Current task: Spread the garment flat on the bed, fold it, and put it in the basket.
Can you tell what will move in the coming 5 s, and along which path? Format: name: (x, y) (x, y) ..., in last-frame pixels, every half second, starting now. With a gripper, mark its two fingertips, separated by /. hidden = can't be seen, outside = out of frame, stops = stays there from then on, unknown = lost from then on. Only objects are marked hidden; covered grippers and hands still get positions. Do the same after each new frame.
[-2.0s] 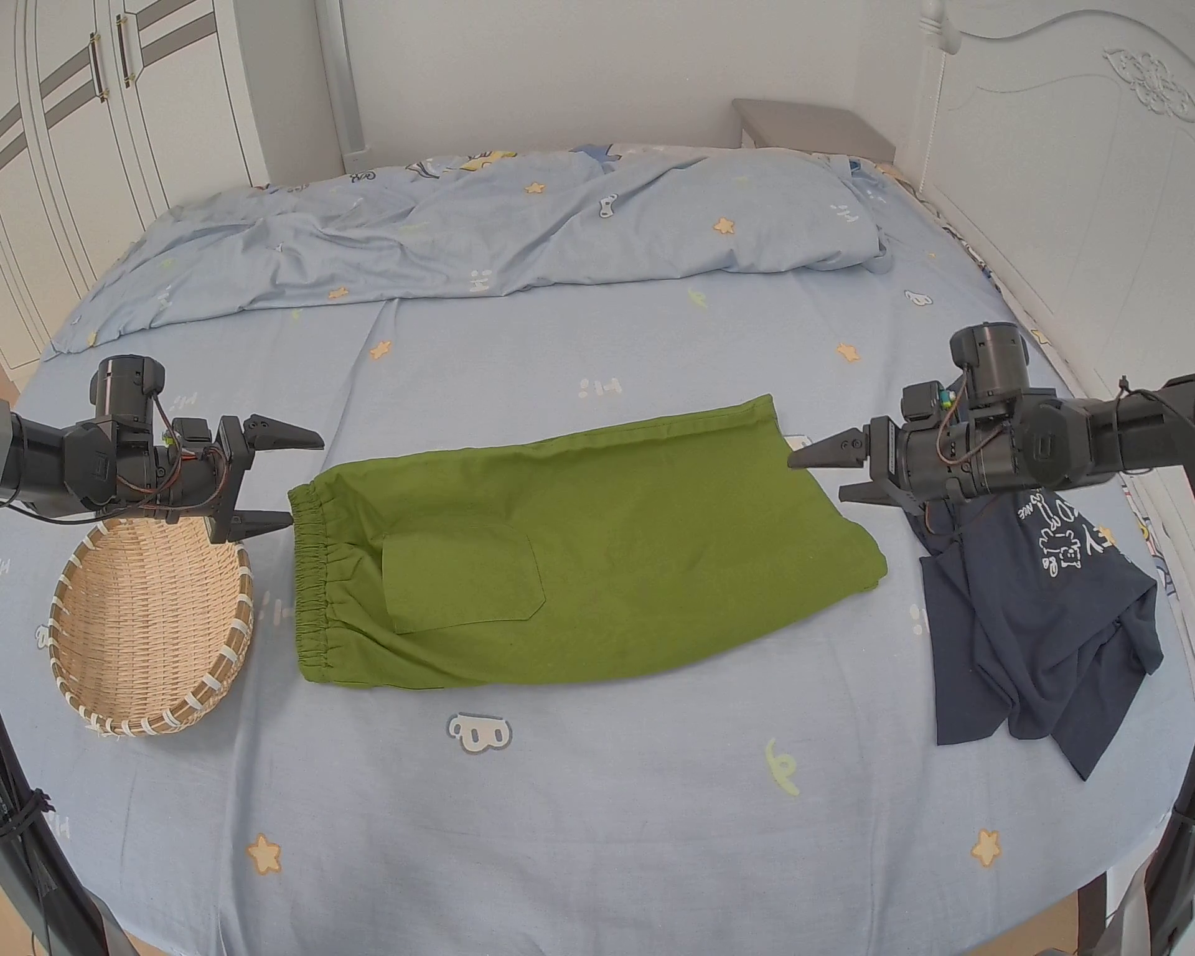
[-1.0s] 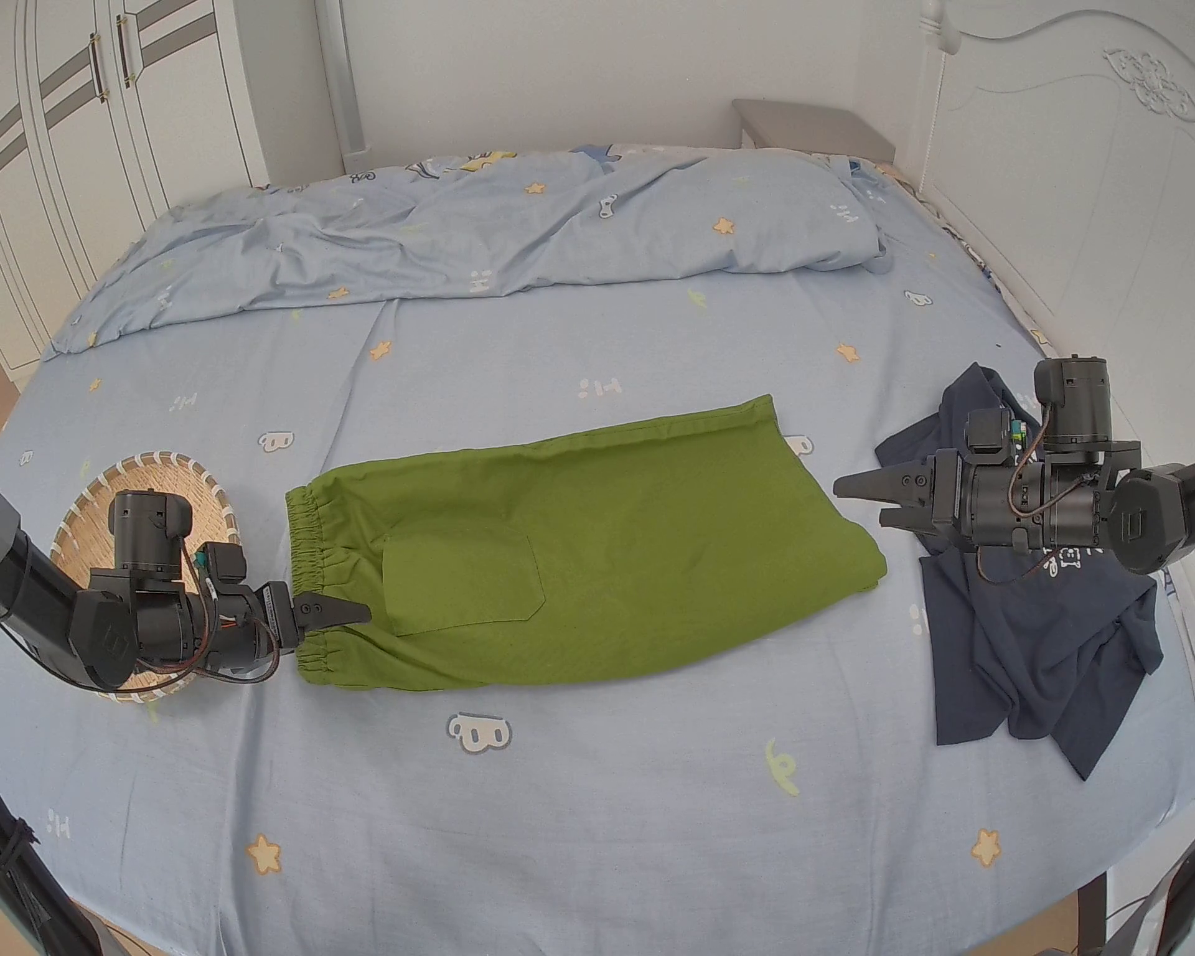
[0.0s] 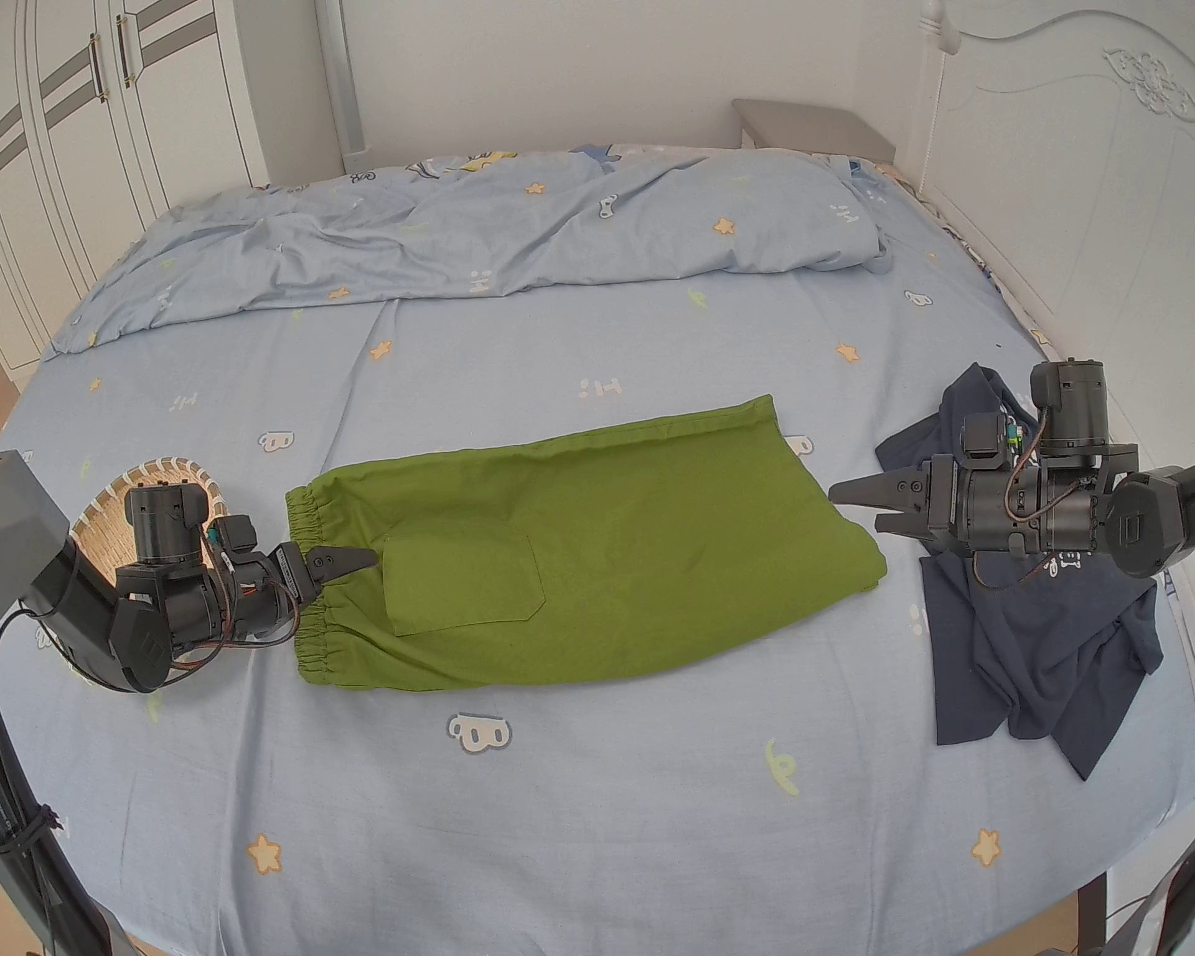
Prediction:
green shorts: (575, 553) (575, 553) (574, 552) (572, 549) (570, 547) (570, 548) (572, 549) (576, 602) (582, 692) (574, 788) (547, 810)
robot's left gripper: (319, 587)/(367, 552) (326, 599)/(371, 560) (350, 582)/(356, 575) (342, 566)/(348, 558) (340, 557)/(347, 549) (341, 557)/(347, 549) (338, 557)/(345, 549) (340, 592)/(346, 583) (305, 650)/(312, 642) (284, 785)/(292, 782) (267, 783)/(275, 779)
robot's right gripper: (826, 498)/(871, 524) (825, 499)/(870, 526) (829, 494)/(874, 522) (844, 521)/(891, 548) (820, 557)/(864, 585) (810, 536)/(843, 581) (835, 557)/(838, 562) (853, 562)/(856, 568) (900, 704)/(903, 707) (895, 862)/(898, 861) (872, 869)/(906, 857)

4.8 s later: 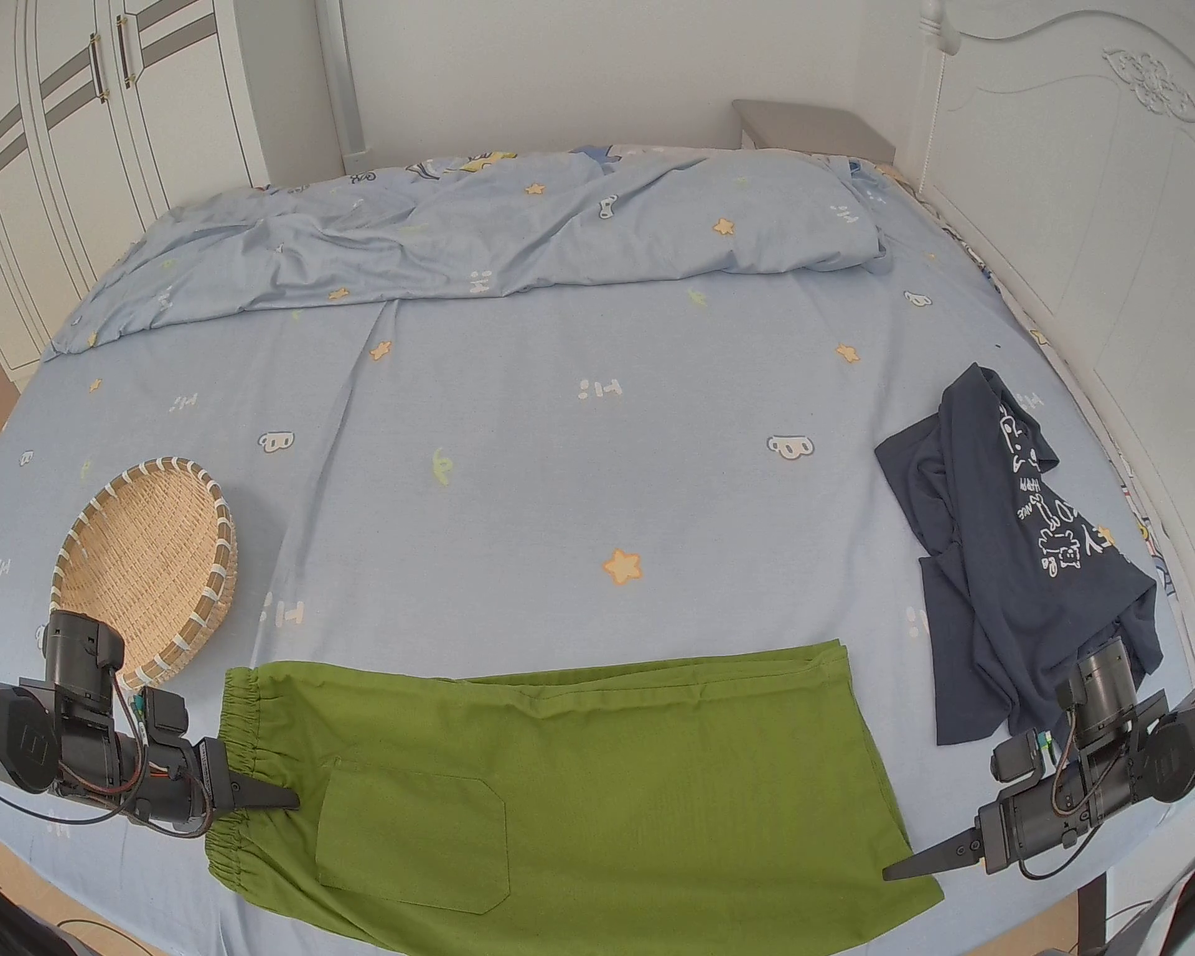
green shorts: (566, 812) (519, 807) (487, 799) (496, 793) (545, 794) (624, 794) (630, 805) (635, 814) stops
robot's left gripper: (281, 796)/(289, 792) (230, 758)/(238, 755) (177, 705)/(186, 702) (248, 705)/(261, 706) (407, 724)/(428, 729) (627, 775)/(653, 779) (688, 788)/(747, 793) (650, 776)/(806, 767) (477, 785)/(579, 758) (424, 803)/(493, 793) (449, 815)/(515, 805)
robot's right gripper: (882, 875)/(899, 867) (884, 798)/(921, 793) (894, 647)/(930, 659) (894, 629)/(931, 643) (894, 628)/(934, 642) (891, 631)/(933, 645) (883, 640)/(926, 653) (878, 647)/(921, 659) (872, 654)/(915, 663) (802, 765)/(845, 738) (664, 910)/(724, 856)

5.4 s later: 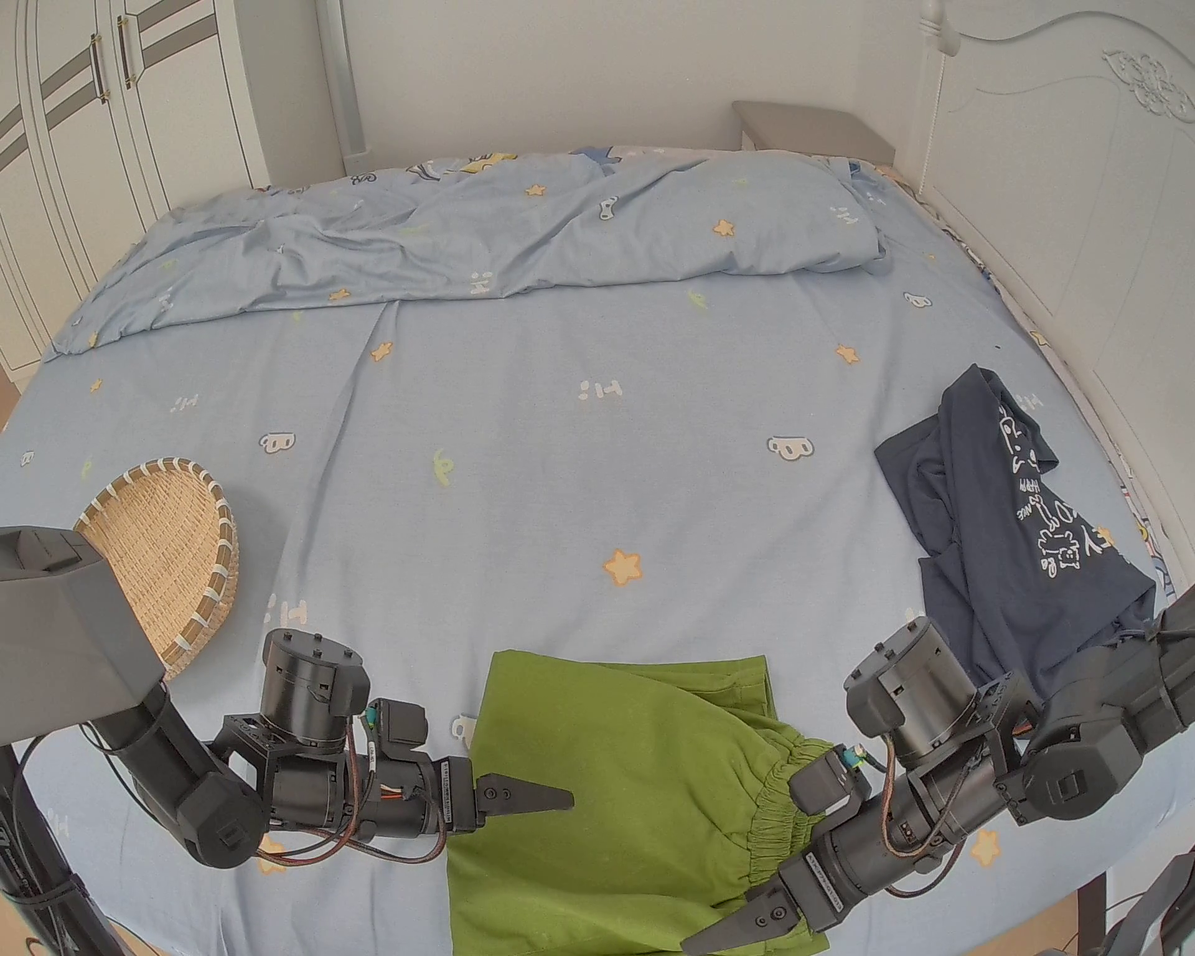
green shorts: (637, 814) (644, 817) (648, 818) (638, 820) (576, 754) (506, 670) (487, 645) (481, 652) (436, 583) (335, 495) (287, 515)
woven wicker basket: (144, 575) (144, 575) (144, 575) (144, 575) (144, 575) (155, 578) (196, 587) (251, 604) (274, 615) stops
robot's left gripper: (496, 806)/(562, 795) (515, 827)/(583, 815) (543, 829)/(598, 822) (567, 837)/(575, 836) (537, 756)/(546, 753) (463, 607)/(472, 602) (461, 601)/(469, 595) (464, 608)/(473, 603) (442, 562)/(451, 558) (267, 380)/(272, 374) (229, 478)/(234, 472)
robot's right gripper: (680, 946)/(743, 899) outside/(773, 921) (728, 937)/(785, 898) (763, 793)/(813, 769) (838, 590)/(878, 606) (855, 547)/(894, 572) (858, 542)/(896, 567) (862, 538)/(899, 563) (866, 536)/(902, 561) (864, 539)/(901, 564) (857, 553)/(893, 576)

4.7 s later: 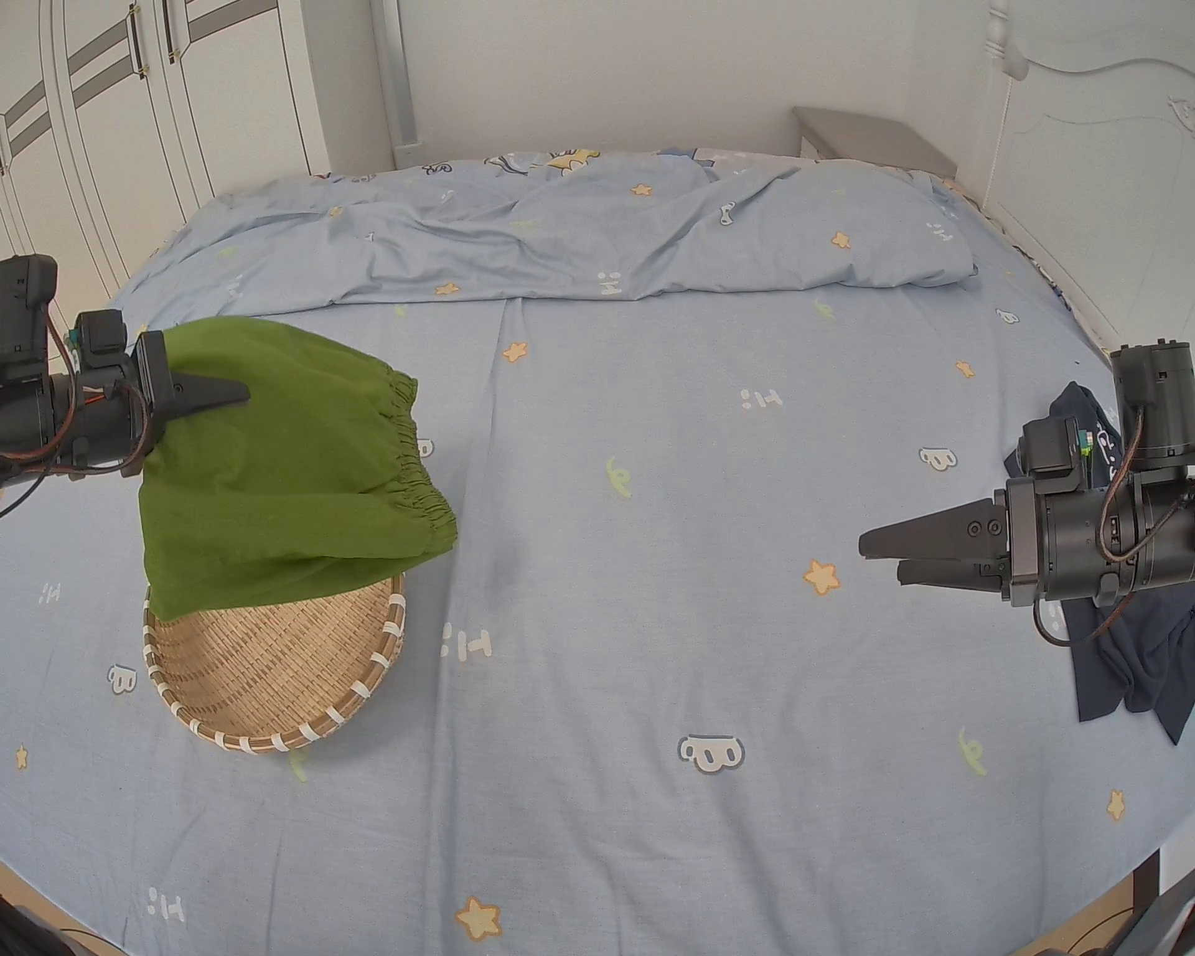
green shorts: (286, 469) (288, 545) (295, 575) stops
robot's left gripper: (235, 391)/(240, 384) (219, 526)/(224, 520) (244, 616)/(251, 610) (242, 646)/(287, 618) (174, 598)/(248, 548) (87, 621)/(170, 565) outside/(32, 754) (53, 897)/(91, 883) (60, 842)/(140, 895) (54, 803)/(134, 846) (58, 802)/(144, 854)
robot's right gripper: (858, 549)/(895, 573) (858, 552)/(894, 575) (856, 557)/(892, 578) (854, 562)/(889, 581) (856, 556)/(892, 576) (935, 628)/(970, 630) (1085, 832)/(1107, 786) (1104, 892)/(1145, 829) (1111, 873)/(1160, 812) (1126, 839)/(1177, 799) (1128, 811)/(1188, 779)

